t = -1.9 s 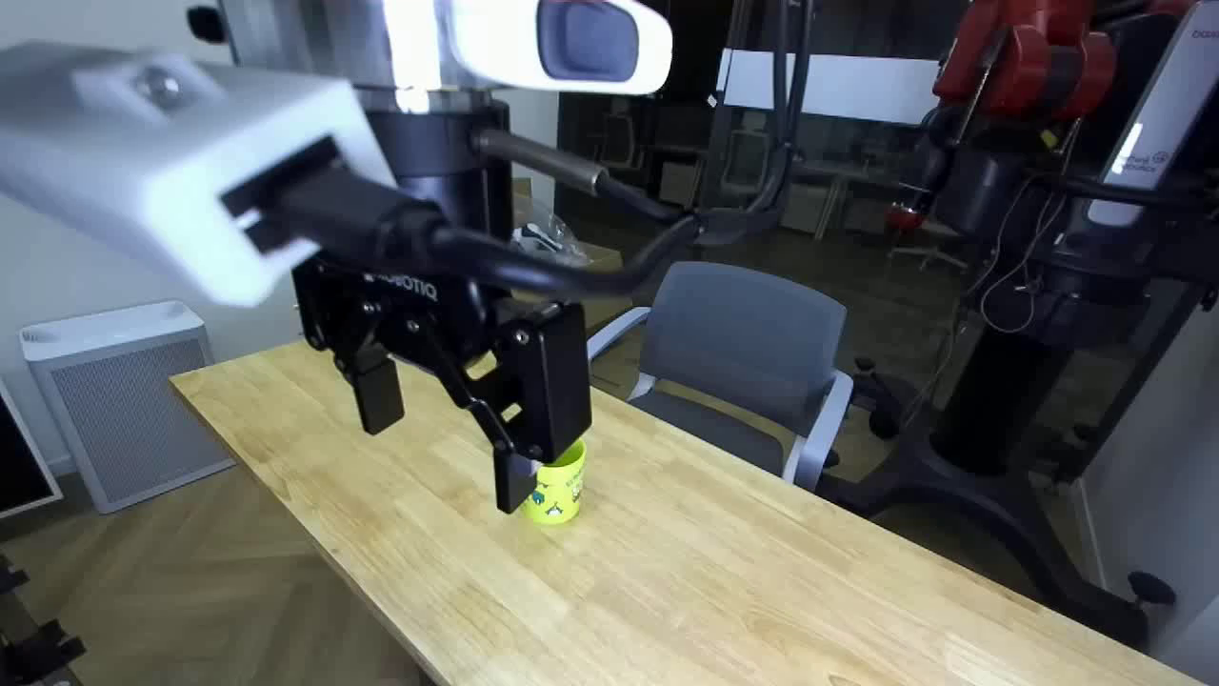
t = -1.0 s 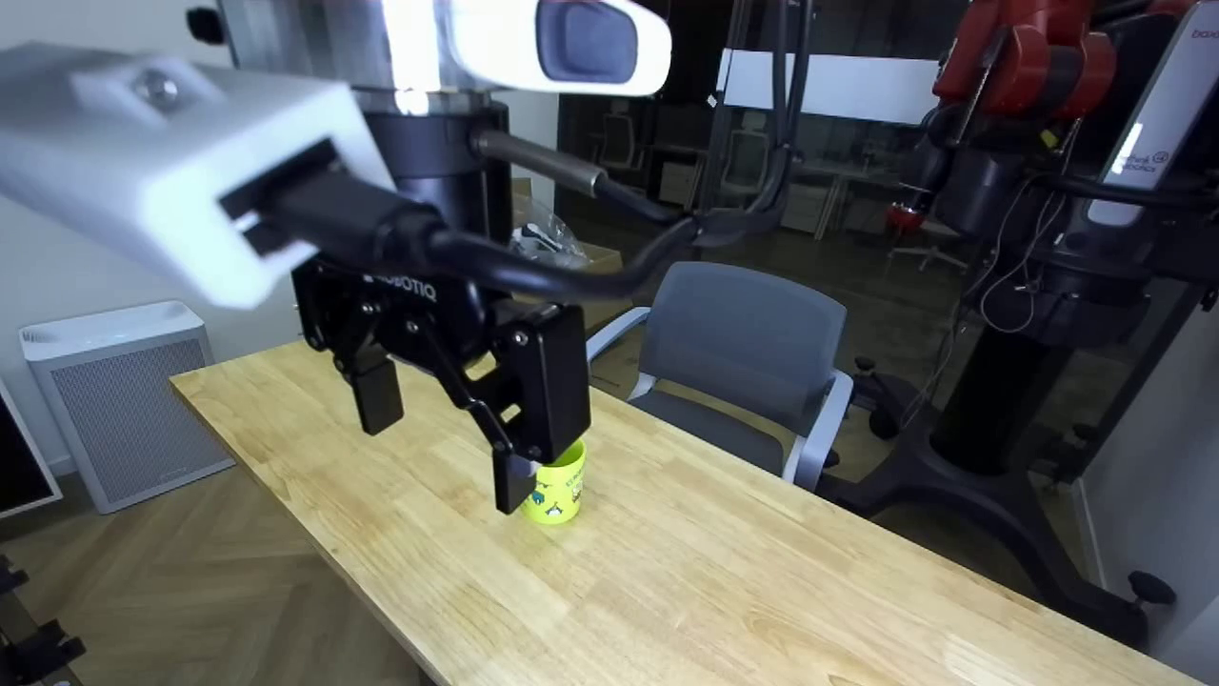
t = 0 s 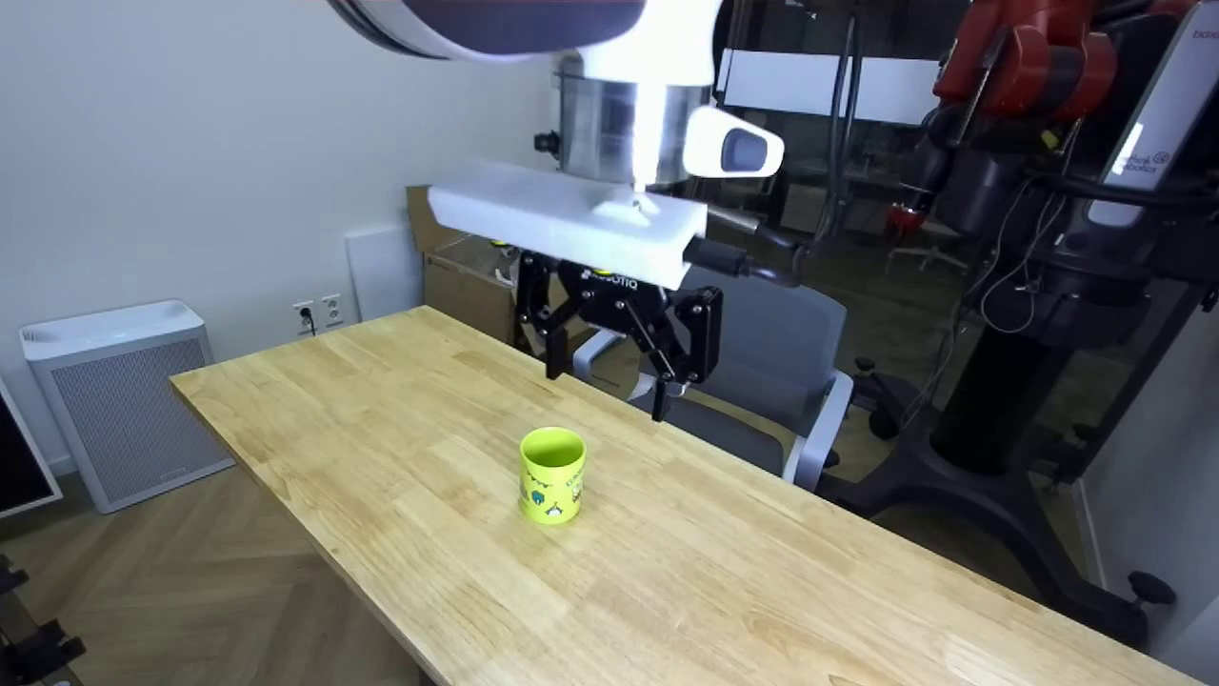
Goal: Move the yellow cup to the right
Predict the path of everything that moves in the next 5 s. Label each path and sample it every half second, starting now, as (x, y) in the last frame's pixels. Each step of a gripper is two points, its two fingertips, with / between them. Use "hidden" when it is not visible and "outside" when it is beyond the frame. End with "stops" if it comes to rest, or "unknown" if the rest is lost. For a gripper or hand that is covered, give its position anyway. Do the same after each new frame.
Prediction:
gripper: (660, 413)/(563, 376) (702, 388)/(620, 378) (677, 393)/(597, 383) (625, 425)/(548, 416) (611, 428)/(536, 426) (618, 440)/(544, 438) (635, 450)/(565, 448) (626, 434)/(562, 431) (620, 444)/(557, 439) (621, 468)/(559, 459) (604, 477)/(574, 472)

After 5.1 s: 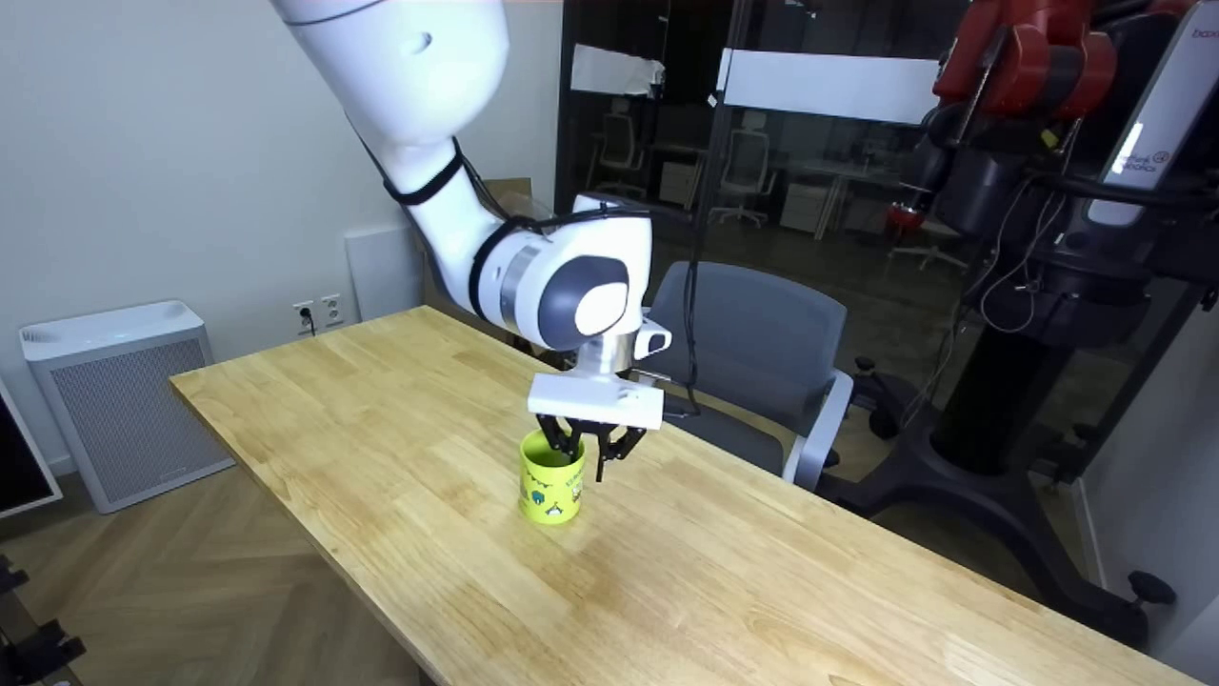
yellow patterned cup: (552, 476) (549, 480) (555, 510) (561, 541) (580, 556) (599, 569) (593, 567) (586, 564) (597, 574) (657, 595) (711, 602)
gripper: (601, 476)/(576, 473) (584, 474)/(577, 473) (581, 482)/(574, 481) (599, 537)/(591, 535) (631, 557)/(624, 554) (649, 580)/(642, 575) (636, 577)/(628, 572) (628, 574)/(620, 569) (631, 584)/(623, 578) (701, 624)/(694, 616) (758, 628)/(751, 620)

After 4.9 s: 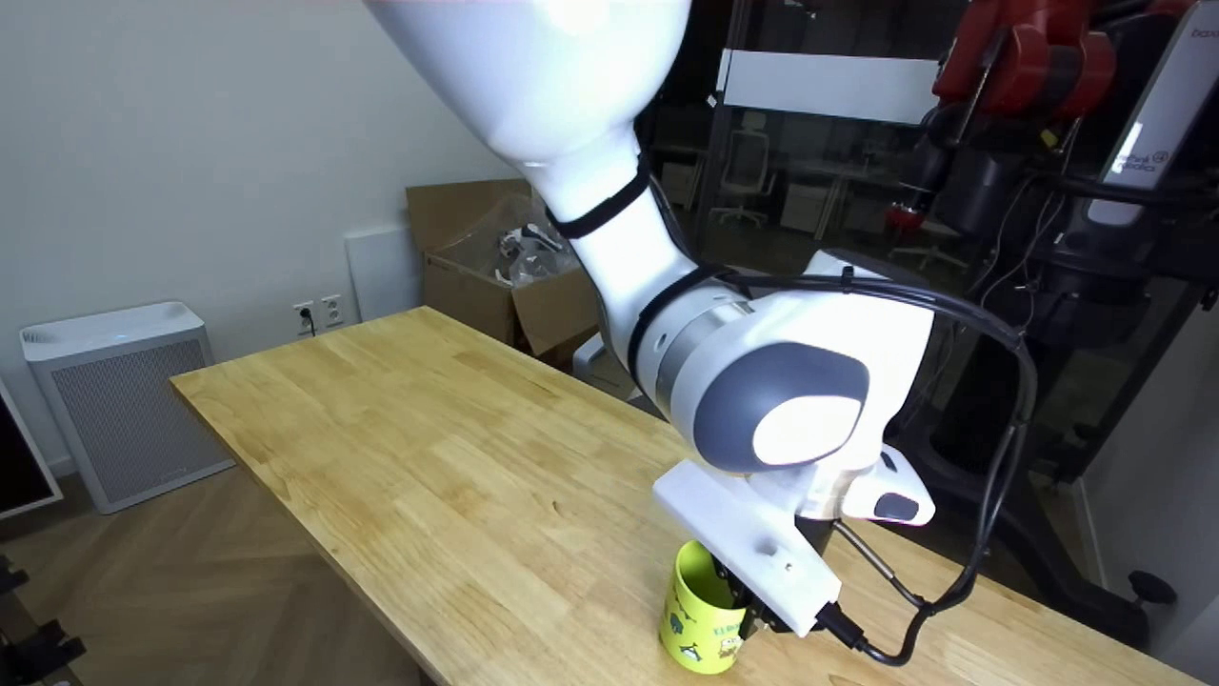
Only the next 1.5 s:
yellow patterned cup: (707, 606) (725, 593) (735, 584) (738, 587)
gripper: (747, 633)/(740, 625) (771, 617)/(764, 610) (774, 612)/(768, 604) (798, 610)/(765, 577)

